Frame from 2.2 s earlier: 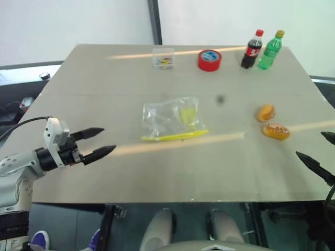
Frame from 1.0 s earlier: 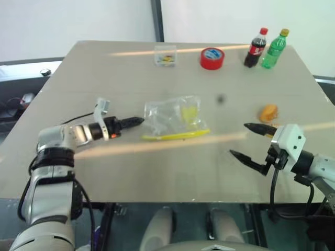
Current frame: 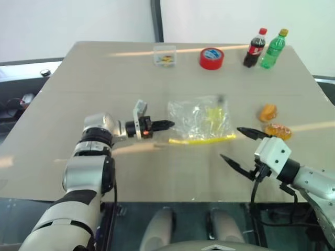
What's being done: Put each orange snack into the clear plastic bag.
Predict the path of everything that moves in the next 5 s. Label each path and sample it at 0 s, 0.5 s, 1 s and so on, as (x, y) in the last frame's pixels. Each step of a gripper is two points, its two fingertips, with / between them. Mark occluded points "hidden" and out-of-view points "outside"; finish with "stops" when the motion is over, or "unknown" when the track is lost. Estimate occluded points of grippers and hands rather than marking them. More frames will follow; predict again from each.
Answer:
clear plastic zip bag with yellow seal: (200, 120) (200, 114) (198, 107) (195, 100) (187, 95) (186, 98) (188, 103) (190, 104) (187, 104) (183, 104) (180, 102)
oval bread roll with white sprinkles: (277, 131) (276, 130) (275, 129) (274, 128) (273, 128) (272, 128) (273, 128) hidden (273, 128) stops
small orange bread roll: (268, 112) (266, 111) (264, 109) (263, 108) stops
left gripper: (174, 124)/(175, 123) (171, 118)/(172, 117) (166, 113)/(168, 112) (165, 106)/(169, 108) (176, 96)/(184, 112) (181, 99)/(186, 110) (181, 100)/(182, 102) (174, 95)/(175, 99) (174, 97)/(175, 100) (174, 100)/(175, 104) (172, 100)/(173, 104)
right gripper: (220, 154)/(237, 128) (219, 136)/(230, 118) (220, 116)/(226, 106) (219, 98)/(221, 95) (212, 92)/(214, 90) (207, 94)/(209, 92) (211, 101)/(213, 98) (207, 102)/(210, 98) (190, 99)/(194, 92) (186, 100)/(194, 86) (192, 102)/(198, 92)

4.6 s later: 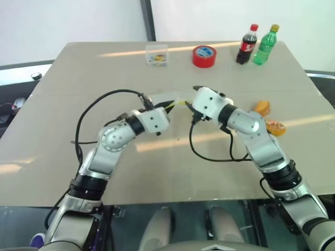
clear plastic zip bag with yellow seal: (182, 104) (180, 102) (178, 100) (178, 102) (178, 104) (179, 106) (178, 108) (177, 106) (176, 100) (177, 97) (180, 99)
left gripper: (174, 100)/(175, 104) (171, 100)/(172, 104) (168, 99)/(169, 103) (170, 99)/(170, 103) (170, 102)/(171, 106) (173, 106)/(173, 110) (175, 109)/(175, 114) (173, 108)/(174, 112) (169, 99)/(170, 103) (167, 95)/(169, 98) (169, 97)/(171, 100)
right gripper: (185, 101)/(193, 87) (193, 103)/(199, 93) (202, 104)/(206, 99) (197, 105)/(199, 102) (193, 103)/(195, 101) (190, 104)/(192, 102) (189, 114)/(191, 109) (199, 119)/(205, 110) (227, 123)/(240, 107) (258, 133)/(273, 113) (264, 133)/(276, 120)

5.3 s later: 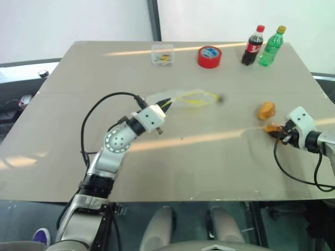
clear plastic zip bag with yellow seal: (182, 100) (181, 104) (180, 108) (177, 112) (177, 112) (181, 109) (181, 108) (181, 108) (180, 108) (177, 108) (177, 109)
oval bread roll with white sprinkles: (277, 130) (249, 125) (217, 119) (198, 116) (196, 115) (194, 112) (194, 112) (193, 113) (192, 113) stops
small orange bread roll: (266, 110) (265, 110) (265, 110) (265, 110) (263, 109) (263, 109) (263, 109) (256, 110) (218, 117) (212, 118) (205, 122)
left gripper: (171, 98)/(172, 101) (175, 104)/(176, 108) (181, 111)/(181, 115) (183, 118)/(183, 121) (180, 117)/(180, 121) (176, 111)/(176, 115) (175, 108)/(176, 113) (175, 108)/(176, 112) (174, 108)/(175, 112) (173, 110)/(174, 114) (173, 110)/(174, 114)
right gripper: (267, 133)/(277, 124) (240, 128)/(249, 120) (209, 123)/(217, 114) (189, 120)/(199, 112) (192, 120)/(204, 110) (223, 114)/(241, 105) (252, 106)/(270, 102) (249, 110)/(262, 107) (210, 119)/(222, 113) (202, 122)/(216, 115) (198, 125)/(210, 118)

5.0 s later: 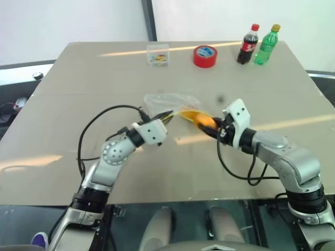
clear plastic zip bag with yellow seal: (177, 109) (173, 113) (169, 118) (170, 116) (171, 113) (175, 109) (191, 99) (200, 99) (193, 113) stops
oval bread roll with white sprinkles: (191, 115) (188, 118) (186, 122) (185, 119) (185, 116) (185, 111) (187, 101) (196, 99) (196, 111) stops
small orange bread roll: (205, 122) (191, 119) (174, 116) (175, 115) (176, 115) (181, 111) (202, 99) (212, 98) (209, 113) (208, 115) hidden
left gripper: (173, 110)/(174, 114) (173, 117)/(174, 120) (172, 124)/(173, 128) (169, 119)/(171, 122) (166, 112)/(168, 115) (166, 104)/(168, 107) (173, 87)/(175, 90) (180, 92)/(181, 96) (178, 109)/(178, 113) stops
right gripper: (198, 125)/(210, 118) (188, 123)/(198, 115) (175, 123)/(182, 112) (183, 123)/(189, 109) (193, 122)/(199, 109) (205, 109)/(207, 106) (222, 82)/(224, 79) (231, 93)/(233, 87) (211, 130)/(216, 116) (179, 120)/(181, 106) (177, 116)/(179, 108)

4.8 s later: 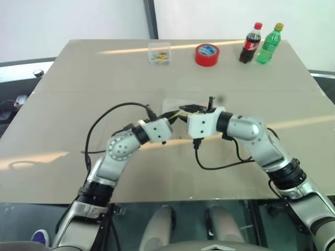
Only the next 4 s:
clear plastic zip bag with yellow seal: (192, 115) (192, 115) (192, 115) (192, 115) (192, 114) (191, 112) (193, 110) (200, 89) (196, 107)
oval bread roll with white sprinkles: (195, 113) (195, 113) (195, 113) (194, 113) (194, 113) (193, 111) (192, 110) (195, 97) (197, 108)
small orange bread roll: hidden (207, 114) (207, 114) (207, 114) (207, 113) (205, 114) (206, 112) (213, 98) (212, 107)
left gripper: (179, 110)/(180, 115) (178, 111)/(179, 115) (180, 111)/(180, 116) (180, 112)/(180, 116) (180, 111)/(181, 116) (178, 106)/(179, 110) (177, 101)/(178, 105) (175, 72)/(177, 76) (178, 108)/(179, 111)
right gripper: (177, 116)/(179, 107) (177, 117)/(179, 109) (180, 119)/(180, 111) (180, 117)/(180, 112) (180, 116)/(180, 112) (198, 114)/(198, 111) (223, 110)/(224, 107) (234, 73)/(235, 68) (229, 106)/(233, 100)

